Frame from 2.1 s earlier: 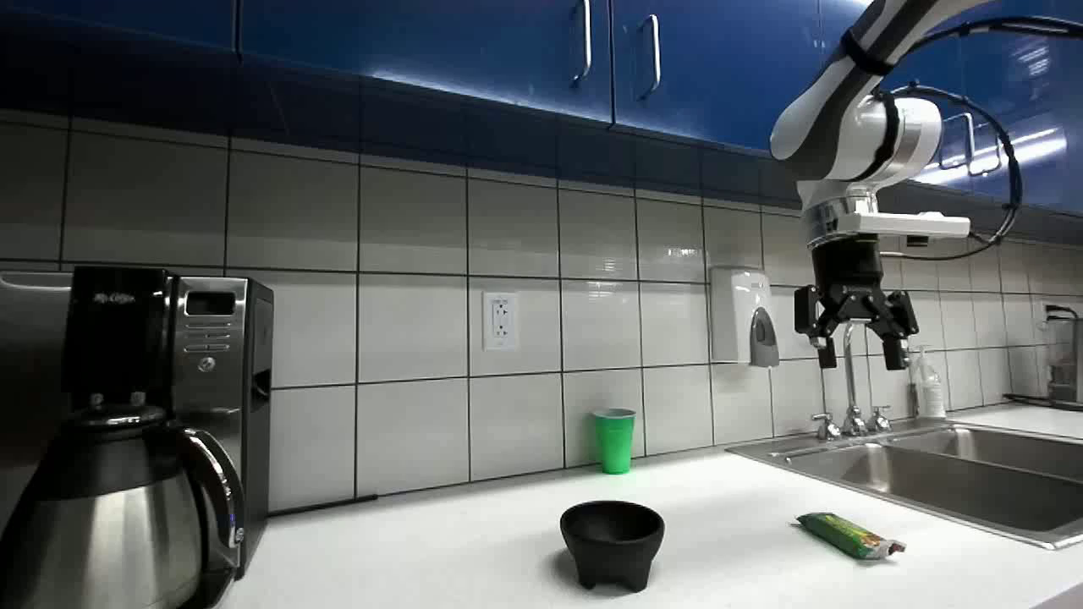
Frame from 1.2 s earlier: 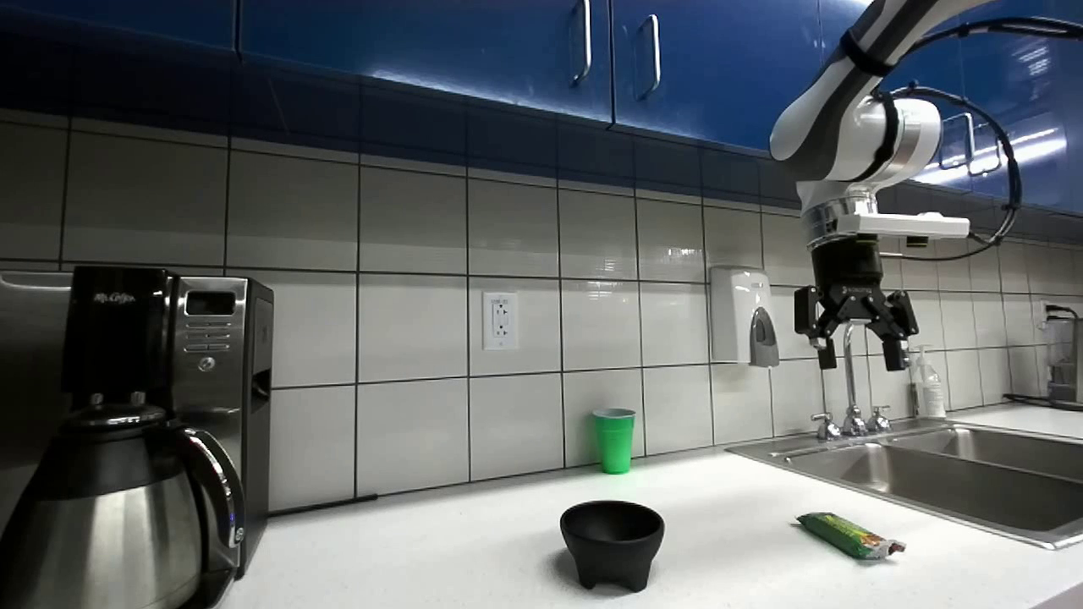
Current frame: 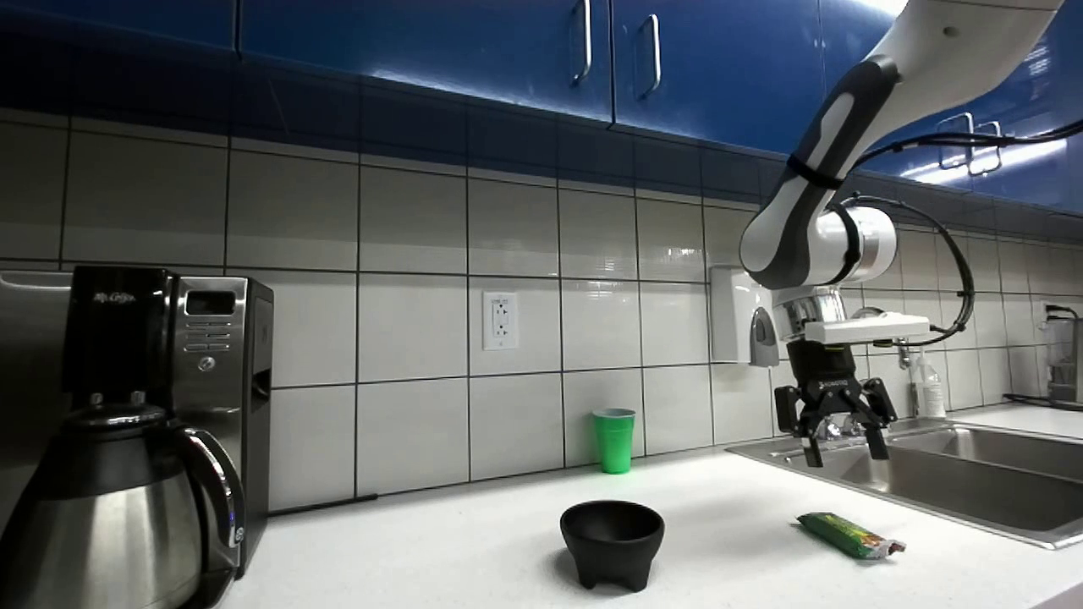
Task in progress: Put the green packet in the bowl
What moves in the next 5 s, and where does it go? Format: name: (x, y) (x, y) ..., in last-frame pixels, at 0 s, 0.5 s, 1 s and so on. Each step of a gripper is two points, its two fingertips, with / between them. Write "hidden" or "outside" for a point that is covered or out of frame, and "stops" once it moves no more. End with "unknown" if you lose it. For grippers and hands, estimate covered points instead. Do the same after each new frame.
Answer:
green snack packet: (850, 536) (850, 536) (850, 536) (850, 536) (850, 536) (850, 536) (850, 536) (850, 536) (848, 536) (845, 520) (836, 494)
gripper: (877, 460)/(820, 468) (871, 472)/(818, 484) (866, 483)/(817, 498) (863, 495)/(815, 510) (865, 516)/(819, 532) (865, 525)/(821, 542) (866, 526)/(822, 543) (865, 527)/(823, 544) (849, 537)/(829, 545) (848, 521)/(828, 529) (843, 493)/(823, 500)

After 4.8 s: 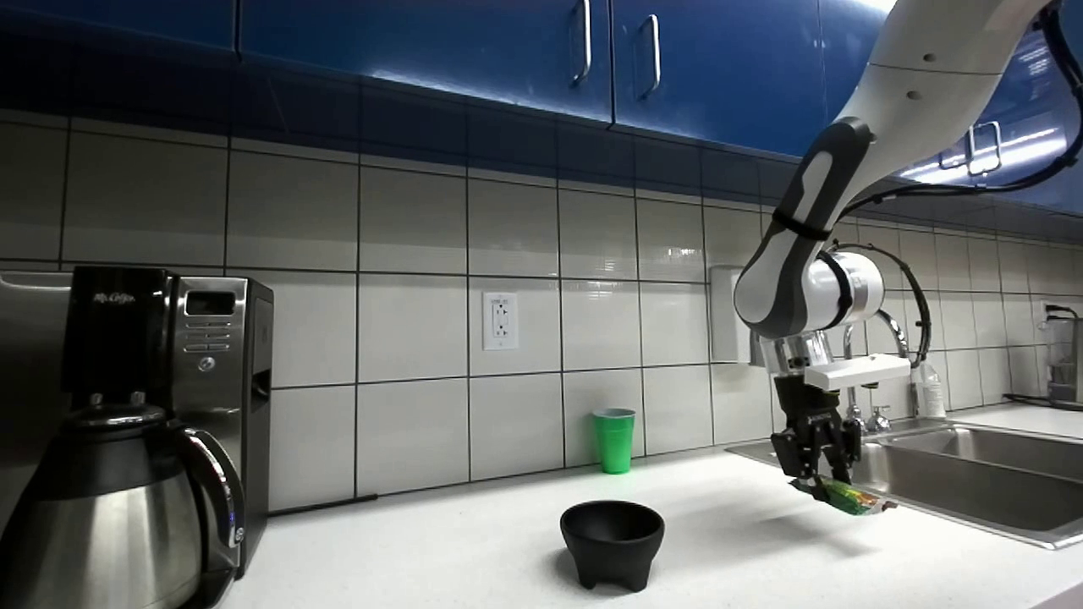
green snack packet: (841, 496) (828, 492) (807, 483) (785, 473) (772, 463) (760, 462) (741, 470) (718, 478) (703, 485) (689, 491) (675, 496)
gripper: (844, 498)/(824, 505) (832, 494)/(813, 501) (798, 490)/(780, 499) (783, 475)/(768, 484) (772, 461)/(761, 470) (759, 464)/(750, 473) (739, 473)/(732, 483) (715, 478)/(709, 489) (699, 483)/(696, 495) (684, 492)/(683, 504) (666, 498)/(666, 512)

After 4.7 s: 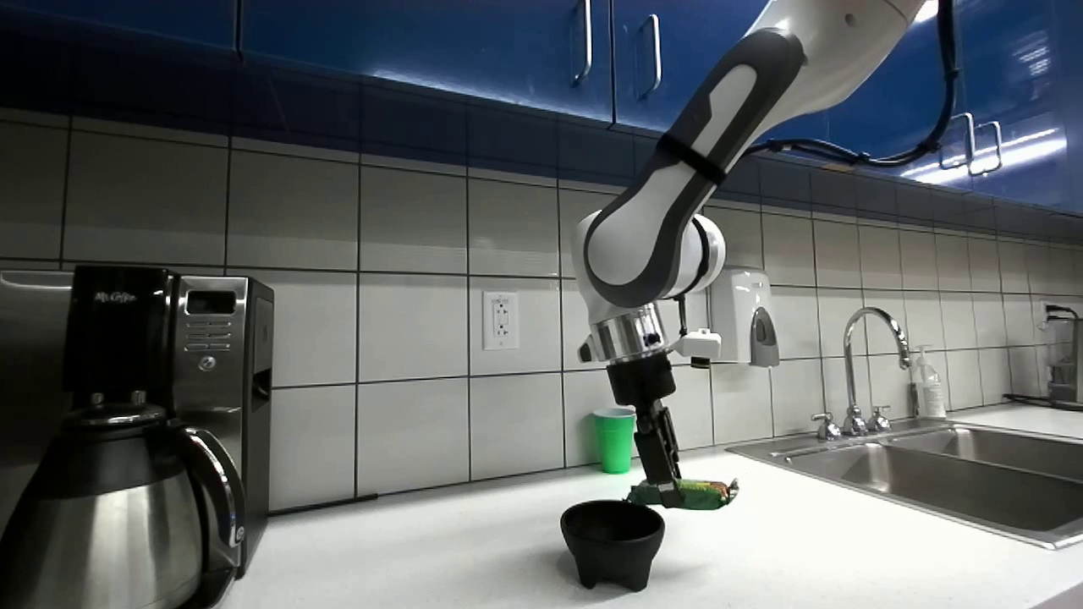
green snack packet: (682, 494) (669, 498) (655, 502) (643, 508) (636, 520) stops
gripper: (675, 495)/(675, 508) (662, 500)/(662, 514) (649, 503)/(645, 514) (640, 510)/(632, 522) (632, 508)/(618, 524) (632, 488)/(608, 510) (666, 460)/(642, 477) (715, 451)/(690, 465) (758, 457)/(733, 472) (800, 453)/(769, 466) (834, 456)/(799, 471)

